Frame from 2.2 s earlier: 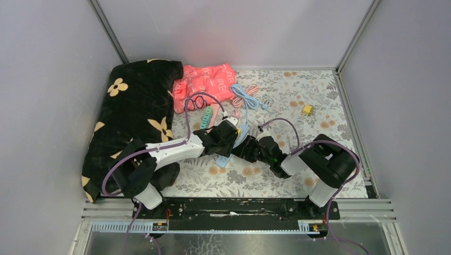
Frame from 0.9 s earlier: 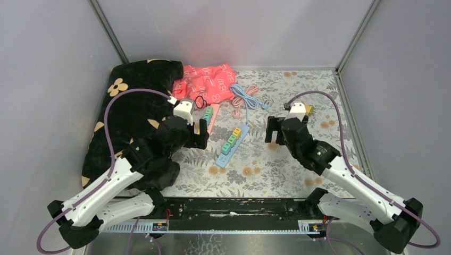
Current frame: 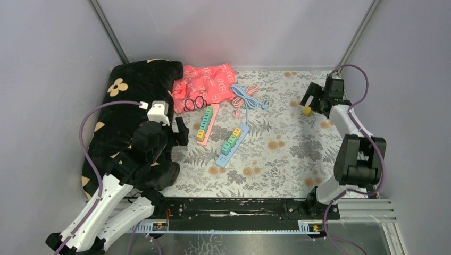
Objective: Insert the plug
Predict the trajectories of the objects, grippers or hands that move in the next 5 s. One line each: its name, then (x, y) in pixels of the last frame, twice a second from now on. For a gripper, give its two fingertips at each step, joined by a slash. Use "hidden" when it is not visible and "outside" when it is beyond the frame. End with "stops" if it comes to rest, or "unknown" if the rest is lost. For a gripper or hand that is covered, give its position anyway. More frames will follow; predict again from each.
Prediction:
yellow plug: (308, 110) (308, 110) (303, 111) (300, 110) (301, 109) (300, 108) (297, 108) hidden hidden hidden hidden
robot's left gripper: (166, 128)/(188, 129) (169, 129)/(190, 130) (170, 128)/(191, 130) (171, 128)/(192, 130) (171, 128)/(192, 130) (171, 128)/(192, 130) (172, 128)/(192, 130) (173, 128)/(194, 131) (179, 130)/(199, 133) (194, 136)/(212, 139) (209, 141)/(224, 141)
robot's right gripper: (303, 103)/(319, 110) (306, 98)/(319, 106) (299, 105)/(309, 112) (297, 113)/(308, 119) (296, 114)/(311, 116) (290, 115)/(304, 113) (291, 115)/(302, 113) (292, 117)/(300, 115) (276, 123)/(284, 122) (260, 136)/(267, 132) (240, 149)/(246, 143)

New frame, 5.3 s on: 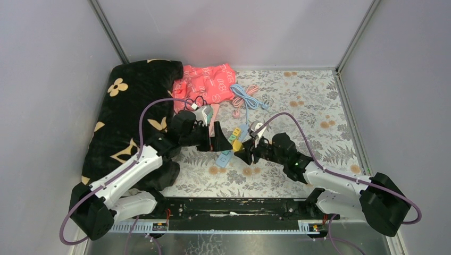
yellow plug: (237, 146) (234, 148) (233, 148) (227, 148) (217, 147) hidden hidden hidden hidden hidden hidden
robot's left gripper: (219, 147)/(233, 147) (226, 147)/(235, 146) (230, 149)/(234, 149) (222, 147)/(226, 148) (213, 146)/(218, 147) (215, 150)/(220, 151) (216, 152)/(221, 154) stops
robot's right gripper: (235, 153)/(240, 145) (231, 155)/(236, 147) (230, 155)/(234, 147) (228, 154)/(237, 143) (229, 154)/(241, 151) (229, 156)/(237, 157) (229, 156)/(233, 157) stops

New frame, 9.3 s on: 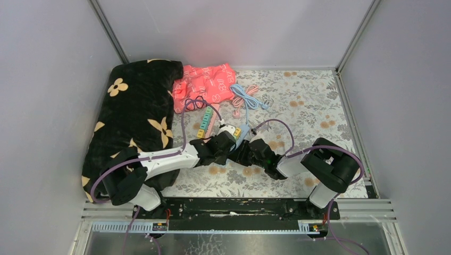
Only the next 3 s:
robot's left gripper: (220, 157)/(225, 160) (220, 157)/(225, 160) (218, 157)/(225, 160) (210, 152)/(227, 156) (190, 143)/(209, 143) (170, 141)/(190, 139) (167, 145)/(186, 143)
robot's right gripper: (228, 156)/(230, 157) (228, 156)/(230, 157) (228, 156)/(230, 157) (229, 158)/(234, 159) (242, 149)/(256, 150) (288, 135)/(309, 138) (316, 138)/(337, 144)

